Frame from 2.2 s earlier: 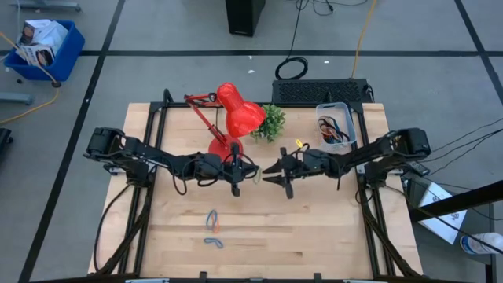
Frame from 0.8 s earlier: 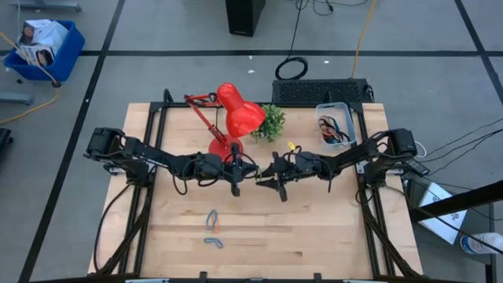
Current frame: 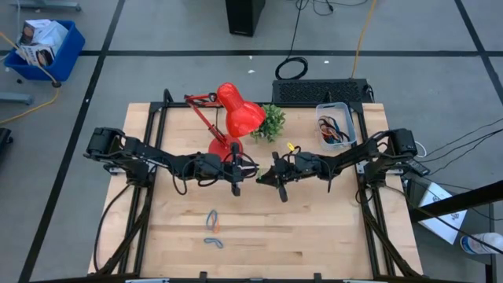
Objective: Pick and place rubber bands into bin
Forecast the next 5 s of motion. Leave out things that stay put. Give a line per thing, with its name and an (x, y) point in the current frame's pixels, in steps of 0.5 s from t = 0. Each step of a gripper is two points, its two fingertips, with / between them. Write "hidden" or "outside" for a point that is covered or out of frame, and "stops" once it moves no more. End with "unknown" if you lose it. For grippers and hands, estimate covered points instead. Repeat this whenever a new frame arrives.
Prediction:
light green rubber band: (260, 173) (261, 173) (290, 144) (317, 123) hidden hidden hidden hidden hidden hidden hidden
robot's left gripper: (259, 164)/(259, 168) (258, 159)/(259, 169) (258, 158)/(259, 171) (258, 158)/(258, 171) (258, 158)/(258, 171) (258, 158)/(259, 171) (258, 158)/(259, 171) (248, 172)/(247, 184) (227, 198)/(224, 210) (214, 206)/(215, 218) (210, 211)/(213, 222)
robot's right gripper: (256, 181)/(256, 181) (257, 181)/(257, 181) (282, 145)/(282, 145) (318, 119)/(318, 119) (326, 123)/(326, 123) (324, 128)/(325, 128) (322, 128)/(327, 127) (305, 128)/(311, 123) (293, 137)/(298, 131) (291, 141)/(295, 135) (290, 143)/(294, 137)

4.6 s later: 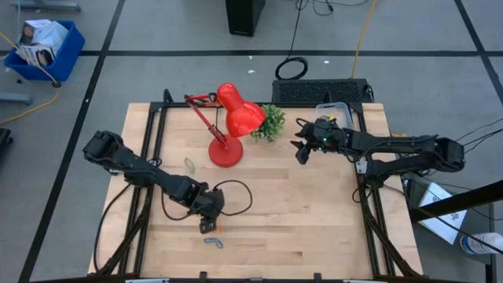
blue rubber band: hidden hidden hidden hidden hidden hidden hidden hidden hidden (225, 204) (233, 198)
robot's left gripper: (213, 207)/(215, 219) (208, 213)/(211, 224) (208, 214)/(211, 225) (209, 219)/(211, 223) (211, 222)/(212, 226) (211, 221)/(212, 225) (211, 221)/(212, 224) (211, 222)/(211, 222) (212, 219)/(212, 219) (213, 212)/(213, 212) (242, 187)/(242, 187)
robot's right gripper: (291, 141)/(295, 135) (290, 143)/(294, 137) (290, 144)/(294, 137) (290, 144)/(294, 137) (290, 144)/(294, 137) (290, 143)/(294, 137) (290, 144)/(294, 137) (290, 144)/(294, 137) (290, 144)/(294, 137) (289, 144)/(293, 138) (279, 165)/(278, 157)

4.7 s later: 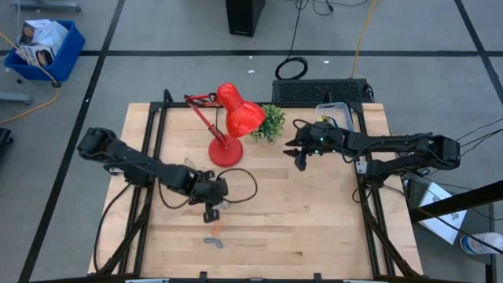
blue rubber band: (225, 204) (239, 194) (253, 183) (256, 179) (256, 178) (257, 179) (259, 180) (258, 179) (263, 174) (278, 157) hidden
robot's left gripper: (222, 201)/(222, 201) (250, 181)/(250, 181) (255, 177)/(255, 177) (255, 172)/(255, 173) (255, 173)/(255, 173) (254, 173)/(254, 173) (256, 174)/(256, 174) (257, 173)/(257, 174) (257, 171)/(257, 176) (250, 170)/(249, 182) (248, 170)/(248, 182)
robot's right gripper: (284, 151)/(286, 144) (278, 175)/(276, 168) (263, 185)/(262, 177) (261, 190)/(259, 182) (260, 187)/(259, 182) (259, 186)/(258, 181) (260, 187)/(259, 181) (257, 183)/(257, 183) (257, 183)/(257, 183) (271, 162)/(271, 162) (316, 125)/(316, 125)

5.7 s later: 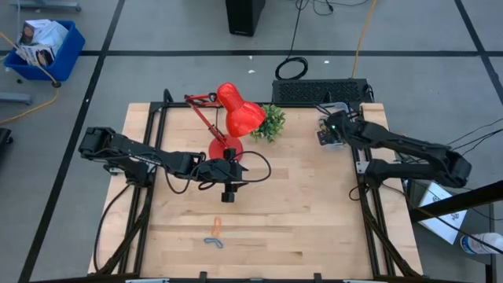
robot's left gripper: (248, 170)/(248, 182) (248, 170)/(248, 182) (248, 170)/(248, 182) (248, 170)/(248, 182) (247, 170)/(247, 182) (226, 174)/(227, 185) (194, 173)/(200, 177) (190, 170)/(195, 174) stops
robot's right gripper: (333, 127)/(333, 127) (331, 131)/(331, 131) (330, 131)/(332, 131) (328, 132)/(334, 130) (323, 128)/(329, 125) (291, 147)/(292, 140) (288, 150)/(289, 144) stops

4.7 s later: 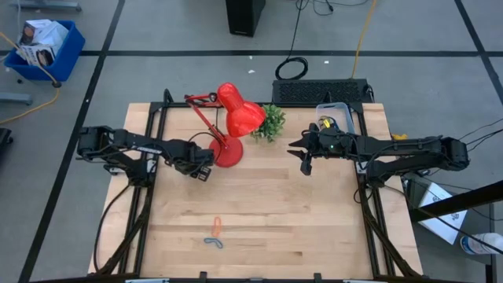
light green rubber band: hidden hidden hidden hidden (244, 186) (258, 164) (258, 164) (258, 165) (258, 166) (258, 167) (262, 161)
robot's left gripper: (188, 170)/(194, 172) (190, 170)/(194, 171) (193, 171)/(193, 171) (210, 190)/(210, 190) (242, 191)/(242, 191) (256, 167)/(256, 168) (256, 167)/(256, 167) (256, 169)/(256, 170) (256, 169)/(256, 170) (255, 165)/(256, 168) (254, 162)/(255, 174)
robot's right gripper: (288, 150)/(289, 145) (288, 150)/(289, 145) (288, 150)/(289, 145) (288, 150)/(289, 145) (288, 150)/(289, 146) (287, 154)/(288, 147) (272, 168)/(271, 156) (259, 172)/(258, 161) (258, 170)/(258, 165) stops

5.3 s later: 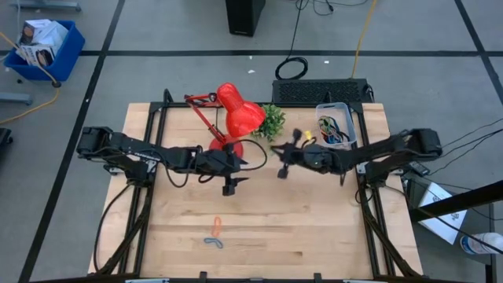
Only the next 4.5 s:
light green rubber band: (270, 147) (310, 116) hidden hidden hidden hidden hidden hidden hidden hidden
robot's left gripper: (248, 163)/(249, 177) (241, 168)/(241, 182) (242, 168)/(241, 182) (242, 168)/(242, 181) (242, 168)/(242, 181) (242, 168)/(242, 182) (231, 179)/(230, 192) (222, 200)/(221, 214) (220, 212)/(218, 225) (217, 220)/(217, 225)
robot's right gripper: (268, 148)/(268, 148) (311, 113)/(311, 113) (329, 115)/(329, 115) (331, 126)/(332, 126) (333, 125)/(334, 125) (329, 125)/(336, 123) (294, 137)/(298, 130) (288, 144)/(291, 137) stops

